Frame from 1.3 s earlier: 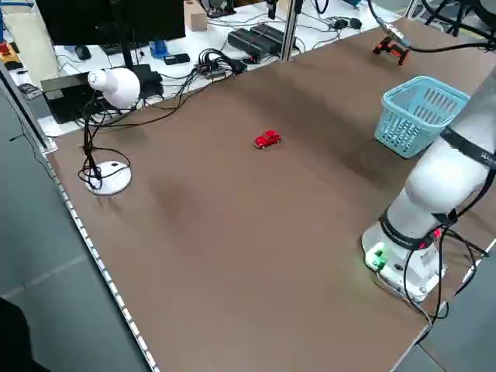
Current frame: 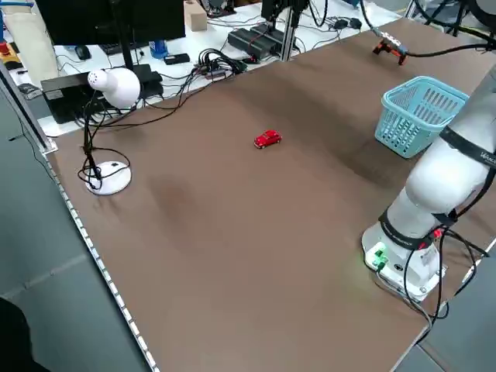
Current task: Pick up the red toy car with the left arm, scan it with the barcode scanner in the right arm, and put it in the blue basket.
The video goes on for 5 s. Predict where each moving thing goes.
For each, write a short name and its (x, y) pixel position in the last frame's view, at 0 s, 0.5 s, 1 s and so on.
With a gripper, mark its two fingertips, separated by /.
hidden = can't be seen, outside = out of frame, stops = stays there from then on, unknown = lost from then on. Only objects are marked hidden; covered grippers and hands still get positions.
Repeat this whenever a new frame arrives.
red toy car: (267, 139) (267, 139) (267, 139) (267, 140) (267, 140) (267, 140) (267, 141) (267, 141) (267, 141) (280, 121) (293, 101)
left gripper: (272, 29)/(293, 28) (268, 65)/(282, 61) (265, 100)/(270, 94) (263, 130)/(262, 121) (267, 135)/(263, 127) (270, 141)/(265, 133) (271, 144)/(266, 135) (271, 147)/(265, 137) (270, 150)/(265, 138) (283, 129)/(277, 118) (295, 107)/(289, 98)
right gripper: outside outside outside (399, 34)/(410, 32) (394, 40)/(405, 39) (389, 46)/(399, 46) stops

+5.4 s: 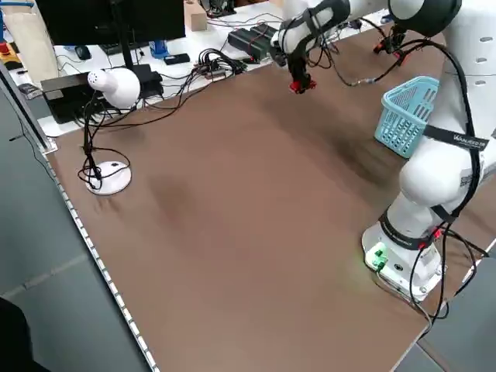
red toy car: (303, 85) (321, 60) (340, 39) (357, 30) (362, 34) (363, 33) (363, 33) (364, 32) (376, 39) (397, 52) (417, 65)
black and orange barcode scanner: (391, 50) (390, 47) (392, 38) (397, 22) (397, 11) (398, 14) (398, 17) (399, 15) (402, 12) (408, 8) (414, 5)
left gripper: (305, 91)/(299, 81) (323, 65)/(318, 56) (341, 46)/(337, 36) (358, 37)/(355, 28) (363, 41)/(360, 31) (363, 40)/(361, 30) (364, 40)/(362, 29) (365, 39)/(362, 29) (378, 46)/(374, 36) (400, 58)/(393, 49) (421, 70)/(412, 62)
right gripper: (387, 50)/(398, 50) (387, 46)/(398, 47) (388, 38)/(399, 38) (391, 22)/(403, 23) (391, 11)/(403, 12) (392, 14)/(404, 15) (393, 17)/(405, 18) (393, 15)/(405, 16) (397, 12)/(409, 13) (403, 8)/(414, 9) (408, 5)/(420, 5)

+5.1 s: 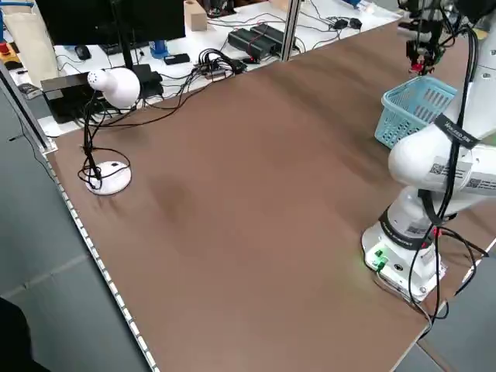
red toy car: (421, 67) (421, 82) (422, 96) (422, 108) (421, 111) (419, 115) (415, 120) (411, 126) (409, 128) stops
black and orange barcode scanner: (415, 4) (414, 9) (413, 14) (412, 20) (409, 31) (406, 41) (404, 46) (403, 51) stops
left gripper: (425, 73)/(415, 65) (426, 86)/(416, 79) (427, 100)/(416, 93) (428, 111)/(416, 105) (427, 115)/(413, 108) (426, 117)/(411, 111) (427, 119)/(408, 110) (428, 120)/(405, 110) (427, 106)/(404, 95) (422, 79)/(401, 70) (406, 47)/(385, 39)
right gripper: (409, 4)/(421, 5) (409, 9)/(420, 10) (408, 13)/(419, 15) (407, 19)/(418, 21) (405, 30)/(416, 31) (403, 39)/(414, 40) (401, 43)/(412, 45) (399, 47)/(411, 49) (399, 45)/(411, 47) (400, 40)/(413, 42) outside

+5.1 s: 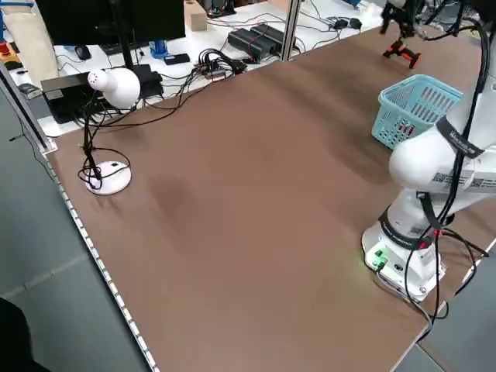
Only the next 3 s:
left gripper: (403, 41)/(382, 33) (359, 31)/(350, 23) outside outside outside outside (274, 10)/(298, 5)

